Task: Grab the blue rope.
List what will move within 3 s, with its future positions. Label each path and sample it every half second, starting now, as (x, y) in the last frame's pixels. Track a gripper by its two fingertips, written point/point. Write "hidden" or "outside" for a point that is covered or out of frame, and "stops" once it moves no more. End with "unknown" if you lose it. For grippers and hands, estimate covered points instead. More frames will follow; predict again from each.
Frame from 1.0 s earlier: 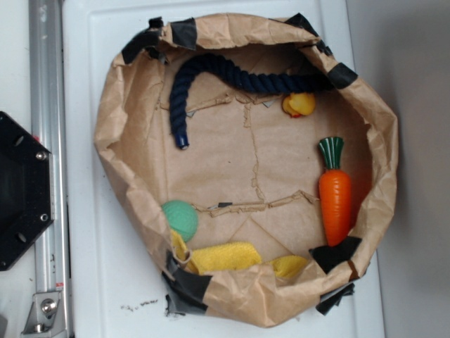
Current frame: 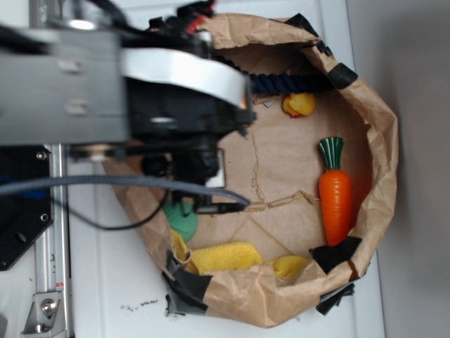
black robot gripper: (186, 173)/(186, 74) (229, 159)/(229, 78) (244, 128)/(243, 58) (247, 115)/(247, 49) (250, 114)/(250, 52) (250, 103)/(250, 58) (249, 90)/(249, 69)

